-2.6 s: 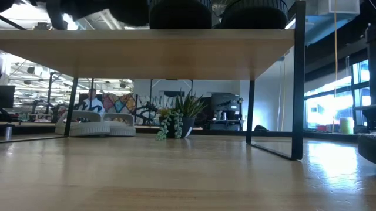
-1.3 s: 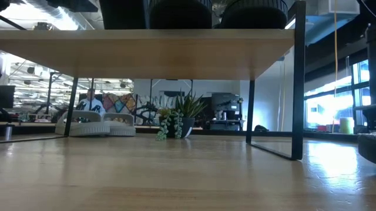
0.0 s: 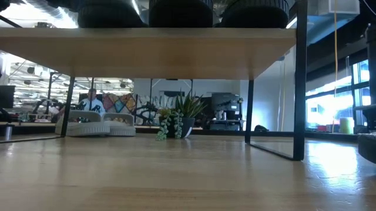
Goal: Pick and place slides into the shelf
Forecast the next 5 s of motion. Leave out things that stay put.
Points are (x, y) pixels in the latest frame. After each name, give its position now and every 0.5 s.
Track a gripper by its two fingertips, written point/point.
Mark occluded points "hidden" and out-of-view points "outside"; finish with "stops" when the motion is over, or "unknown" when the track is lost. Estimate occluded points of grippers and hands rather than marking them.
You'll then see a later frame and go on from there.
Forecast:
left gripper: (109, 7)/(117, 15) (105, 7)/(120, 15) (103, 9)/(120, 16) (103, 9)/(120, 16) (103, 9)/(120, 16) (103, 9)/(120, 16) (104, 11)/(122, 17) (107, 16)/(127, 20) (109, 20)/(129, 23) (109, 25)/(129, 26) (109, 29)/(129, 29)
right gripper: outside outside outside outside outside outside outside (258, 23)/(267, 32) (256, 26)/(265, 34) (251, 31)/(260, 38) (247, 35)/(256, 41)

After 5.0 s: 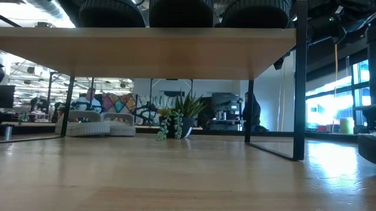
black slide sandal: (181, 11) (181, 11) (184, 10) (190, 9) (193, 9) (194, 9) (196, 8) (198, 7) (198, 7) (201, 6) (203, 5)
black slide sandal: (255, 12) (255, 12) (257, 12) (261, 11) (263, 11) (263, 10) (266, 9) (269, 9) (269, 9) (273, 7) (275, 6)
wooden shelf with black metal legs: (152, 63) (152, 63) (153, 63) (155, 63) (156, 63) (156, 62) (157, 62) (158, 61) stops
left gripper: (109, 29)/(129, 29) (109, 29)/(129, 29) (110, 29)/(129, 29) (113, 27)/(129, 27) (115, 26)/(129, 26) (115, 26)/(129, 26) (115, 26)/(129, 26) (115, 25)/(129, 25) (115, 25)/(129, 25) (117, 23)/(131, 23) (117, 22)/(132, 22)
right gripper: (247, 35)/(256, 41) (247, 35)/(256, 41) (248, 35)/(256, 41) (249, 34)/(258, 40) (250, 34)/(258, 40) (250, 34)/(259, 40) (251, 33)/(260, 39) (253, 32)/(261, 38) (253, 32)/(261, 38) (255, 31)/(264, 37) (256, 31)/(264, 37)

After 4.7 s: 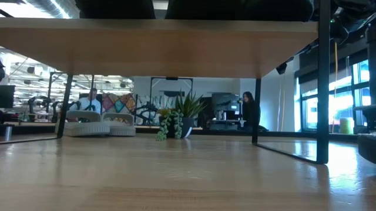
black slide sandal: (116, 5) (116, 5) (116, 5) (116, 5) (116, 5) (116, 5) (116, 5) (118, 6) (123, 8) stops
black slide sandal: (203, 5) (203, 5) (203, 5) (203, 5) (203, 5) (203, 5) (202, 6) (198, 7) (192, 9) stops
black slide sandal: (275, 6) (275, 6) (275, 6) (275, 6) (275, 6) (275, 6) (274, 7) (271, 9) (268, 13) stops
left gripper: (117, 22)/(132, 22) (117, 22)/(132, 22) (117, 21)/(132, 21) (122, 16)/(135, 16) (144, 15)/(156, 15) (173, 17)/(184, 17) (176, 21)/(188, 21) (155, 18)/(168, 18) (120, 15)/(135, 15) (120, 15)/(135, 15) (112, 15)/(126, 15)
right gripper: (256, 31)/(264, 37) (256, 31)/(264, 37) (253, 23)/(261, 29) outside outside outside outside outside outside outside outside

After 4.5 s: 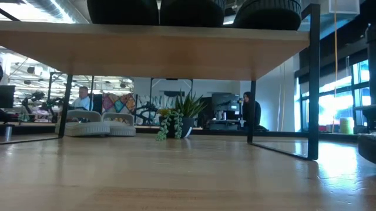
left gripper: (120, 15)/(135, 15) (112, 15)/(126, 15) (109, 18)/(123, 18) (106, 21)/(120, 21) stops

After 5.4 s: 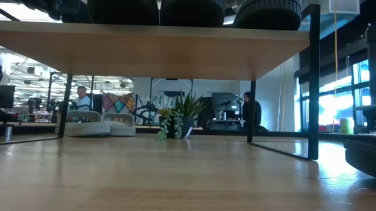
left gripper: (106, 21)/(120, 21) (106, 21)/(120, 21) (106, 21)/(120, 21) (106, 20)/(121, 20) (118, 13)/(133, 13) (132, 6)/(147, 6) outside outside outside outside outside

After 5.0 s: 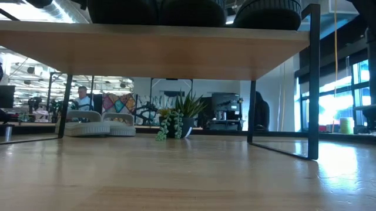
black slide sandal: hidden hidden hidden hidden hidden (70, 3) (65, 6) (62, 8) stops

